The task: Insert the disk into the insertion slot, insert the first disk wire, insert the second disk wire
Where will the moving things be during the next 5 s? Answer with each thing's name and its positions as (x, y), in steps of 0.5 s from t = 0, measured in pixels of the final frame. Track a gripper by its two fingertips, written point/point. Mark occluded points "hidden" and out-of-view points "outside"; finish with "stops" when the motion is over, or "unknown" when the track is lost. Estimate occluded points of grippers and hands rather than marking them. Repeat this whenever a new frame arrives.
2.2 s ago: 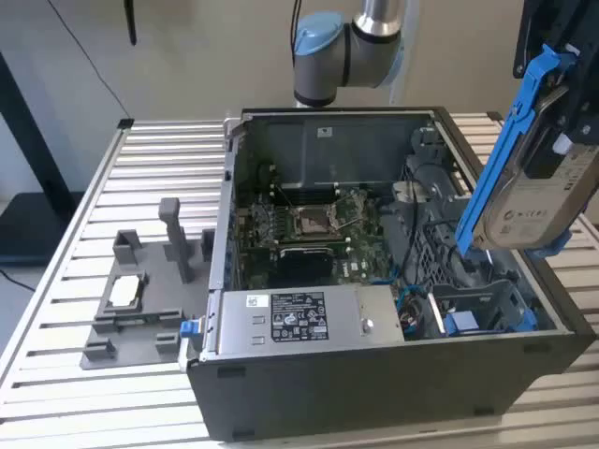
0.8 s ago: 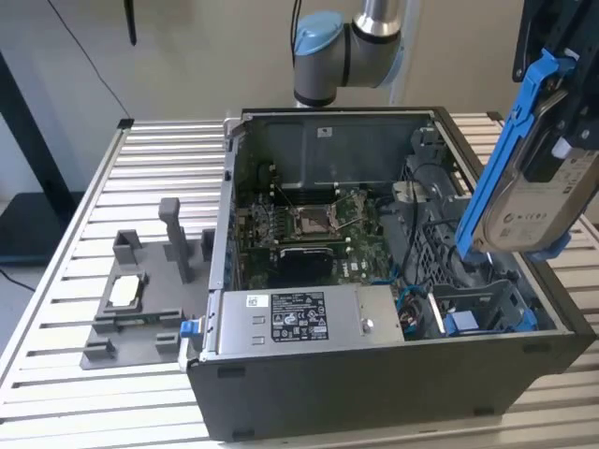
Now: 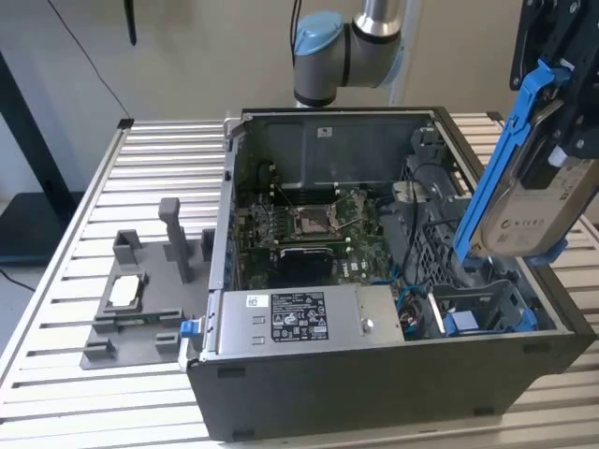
hard disk in blue caddy: (546, 176) (544, 179) (543, 182) (542, 186) (539, 191) (537, 196) (535, 201) (532, 208) (528, 215) (525, 224) (522, 230)
black Robotiq gripper: (533, 187)/(526, 167) (532, 190)/(525, 170) (531, 193)/(523, 173) (529, 196)/(522, 177) (527, 201)/(520, 181) (524, 207)/(517, 187) (522, 211)/(515, 191) (518, 217)/(512, 197) (515, 224)/(509, 205) (513, 232)/(506, 212) (511, 239)/(504, 220)

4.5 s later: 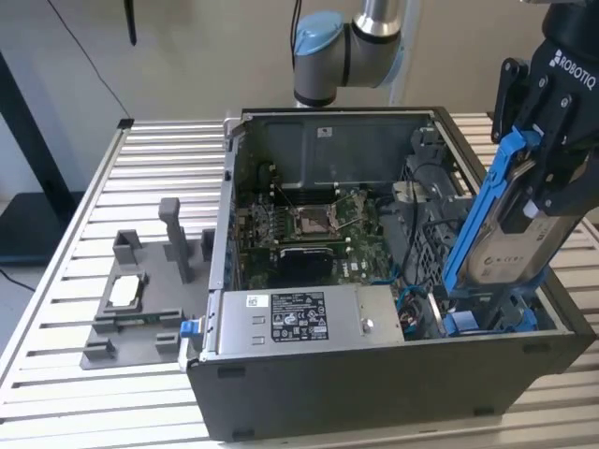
hard disk in blue caddy: (525, 224) (522, 230) (521, 234) (520, 235) (519, 237) (518, 238) (517, 240) (515, 243) (513, 246) (511, 248) (508, 251)
black Robotiq gripper: (513, 232)/(506, 212) (511, 239)/(504, 220) (510, 243)/(503, 223) (509, 244)/(503, 224) (508, 246)/(501, 226) (507, 248)/(500, 228) (505, 250)/(499, 230) (503, 253)/(497, 233) (500, 256)/(494, 236) (497, 258)/(492, 238) (494, 261)/(489, 242)

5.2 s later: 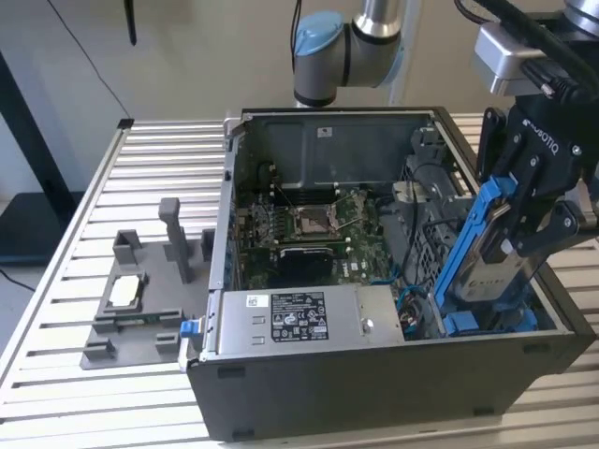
hard disk in blue caddy: (507, 253) (504, 259) (501, 264) (499, 268) (499, 268) (491, 281) (471, 315) (467, 322) stops
black Robotiq gripper: (493, 262)/(488, 243) (489, 270)/(484, 251) (486, 276)/(480, 257) (484, 280)/(478, 261) (484, 280)/(478, 261) (486, 282)/(476, 257) (490, 289)/(471, 249) (490, 290)/(470, 247) (490, 290)/(470, 247) (490, 290)/(470, 247) (493, 279)/(473, 236)

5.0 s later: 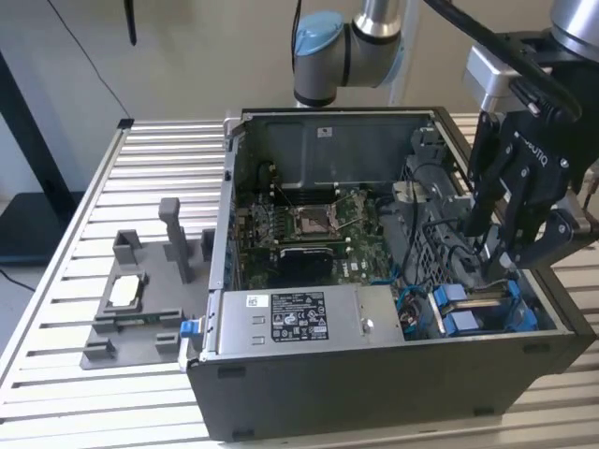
black Robotiq gripper: (493, 279)/(473, 236) (487, 267)/(467, 232) (483, 258)/(464, 227) (482, 254)/(464, 221) (481, 250)/(465, 214) (481, 248)/(465, 211) stops

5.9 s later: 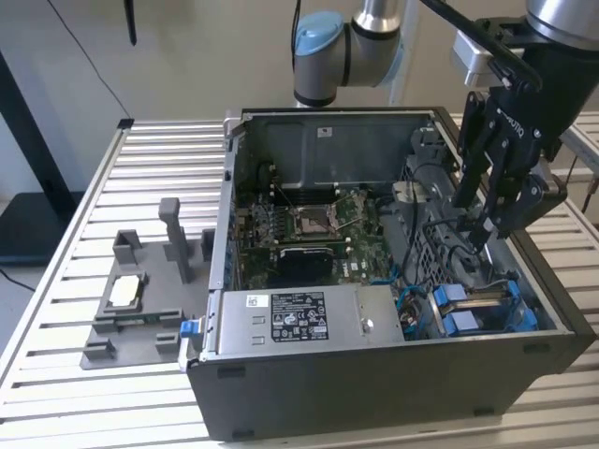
black disk wire: (449, 225) (449, 225) (449, 226) (449, 227) (449, 227) (449, 227) (449, 228) (451, 230) (452, 234) (454, 238) (455, 240)
black Robotiq gripper: (476, 246)/(460, 208) (475, 244)/(460, 209) (473, 240)/(461, 214) (468, 233)/(464, 224) (467, 232)/(464, 226) (467, 232)/(464, 226) (467, 233)/(464, 227) (468, 237)/(466, 231) (470, 245)/(467, 239) (472, 253)/(469, 247) (472, 255)/(470, 250)

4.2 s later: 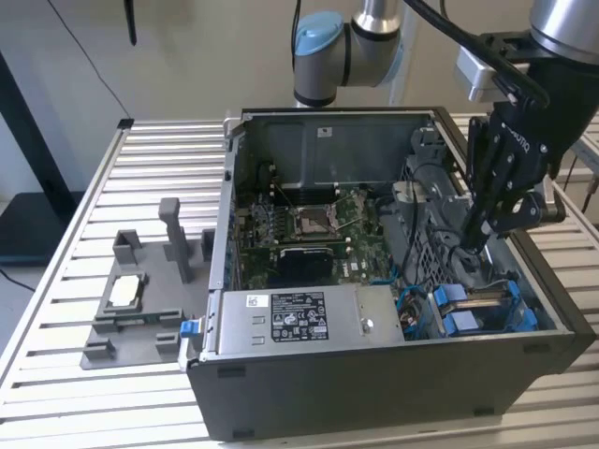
black disk wire: (453, 236) (454, 239) (455, 240) (455, 240) (455, 241) (456, 242) (457, 244) (457, 246) (458, 248) stops
black Robotiq gripper: (471, 249)/(468, 243) (472, 254)/(469, 248) (473, 256)/(470, 251) (473, 256)/(470, 251) (473, 258)/(471, 252) (475, 260)/(472, 254) (476, 263)/(473, 258) (478, 266)/(475, 261) (480, 270)/(477, 264) (481, 273)/(479, 267) (482, 275)/(479, 270)

